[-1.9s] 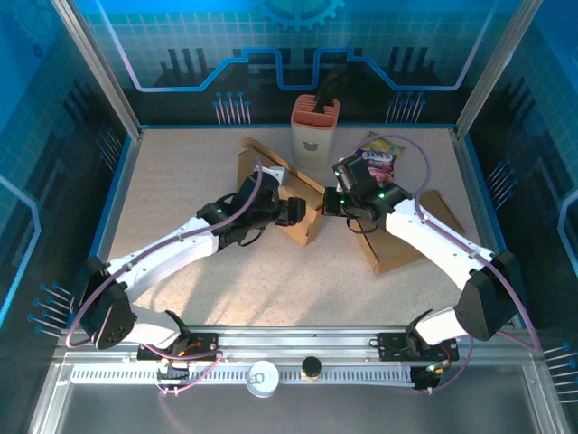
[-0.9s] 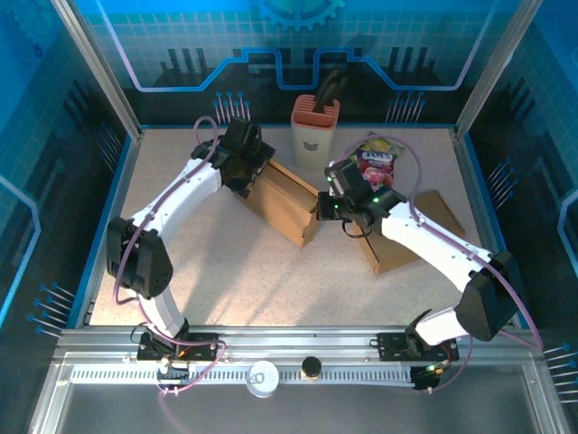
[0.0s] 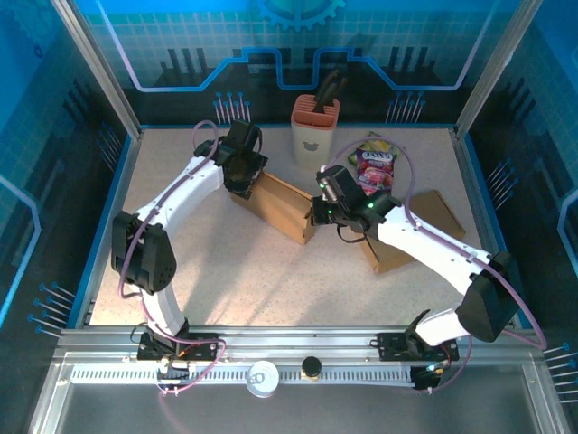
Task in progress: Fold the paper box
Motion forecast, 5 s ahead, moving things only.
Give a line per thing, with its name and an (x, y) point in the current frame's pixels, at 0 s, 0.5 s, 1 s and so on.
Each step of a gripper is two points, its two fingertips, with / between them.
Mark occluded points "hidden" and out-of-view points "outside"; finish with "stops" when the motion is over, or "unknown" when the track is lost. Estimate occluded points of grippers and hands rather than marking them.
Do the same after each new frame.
brown cardboard box: (274, 199) (269, 201) (264, 201) (260, 200) (256, 199) (254, 197) (251, 194) (248, 193) stops
robot's left gripper: (249, 190)/(259, 168) (243, 200)/(249, 179) (243, 204)/(248, 184) (243, 203)/(247, 184) (240, 204)/(246, 175) (205, 184)/(219, 166) (179, 172)/(202, 172) (182, 170)/(197, 170) (191, 166)/(196, 167) (194, 167)/(194, 167) (192, 171)/(192, 171)
robot's right gripper: (317, 208)/(317, 208) (313, 209)/(313, 209) (313, 206)/(313, 206) (311, 201)/(311, 201) (306, 190)/(306, 190) (302, 182)/(302, 182) (300, 182)/(300, 182) stops

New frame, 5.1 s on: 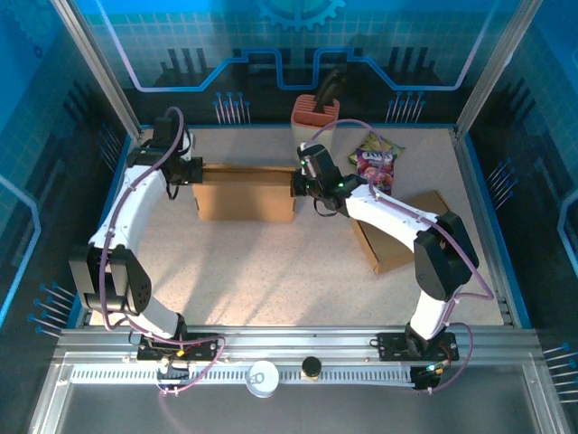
brown cardboard box: (245, 193) (246, 200) (246, 203) (246, 204) (246, 206) (248, 206) (250, 208) (251, 208) (252, 209) stops
robot's left gripper: (193, 176)/(193, 176) (192, 195)/(192, 195) (192, 196)/(192, 196) (194, 197)/(194, 196) (195, 200)/(195, 200) (198, 199)/(199, 199) (202, 205)/(202, 205) (205, 203)/(206, 203) (210, 208)/(210, 207) (209, 212)/(209, 212) (205, 220)/(205, 220)

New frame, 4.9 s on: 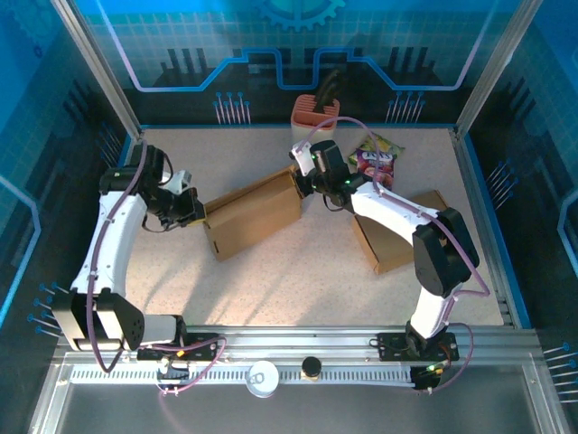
brown cardboard box: (253, 212) (255, 215) (258, 218) (260, 223) (262, 223) (262, 222) stops
robot's left gripper: (204, 219)/(205, 218) (210, 229)/(210, 229) (211, 233)/(211, 233) (209, 238)/(209, 238) (209, 235)/(209, 235) (209, 234)/(210, 234) (209, 234)/(209, 234) (209, 234)/(209, 234) (205, 234)/(223, 228) (207, 230)/(222, 220) (212, 234)/(219, 229)
robot's right gripper: (296, 175)/(296, 175) (295, 175)/(295, 175) (296, 176)/(296, 176) (301, 191)/(315, 186) (304, 206)/(319, 203) (308, 197)/(328, 203) (300, 187)/(312, 212) (294, 185)/(302, 206) (295, 185)/(300, 199) (296, 189)/(300, 200) (297, 191)/(300, 199)

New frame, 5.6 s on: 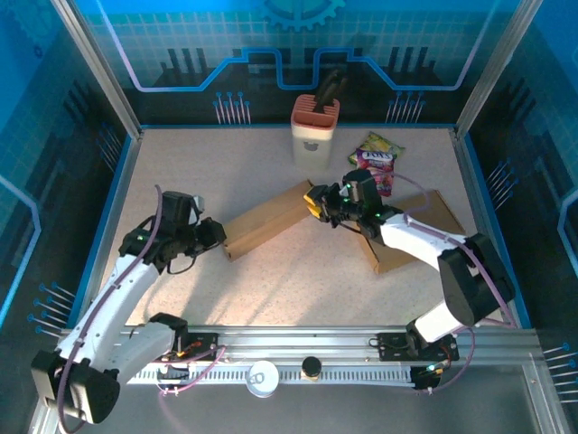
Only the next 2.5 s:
robot's left gripper: (220, 237)/(224, 235) (241, 252)/(246, 251) (218, 243)/(245, 233) (180, 232)/(212, 222) (175, 220)/(207, 215) (177, 207)/(208, 203)
robot's right gripper: (306, 198)/(309, 205) (328, 239)/(332, 246) (341, 215)/(363, 227) (392, 232)/(427, 235) (388, 223)/(421, 225) (384, 210)/(415, 211)

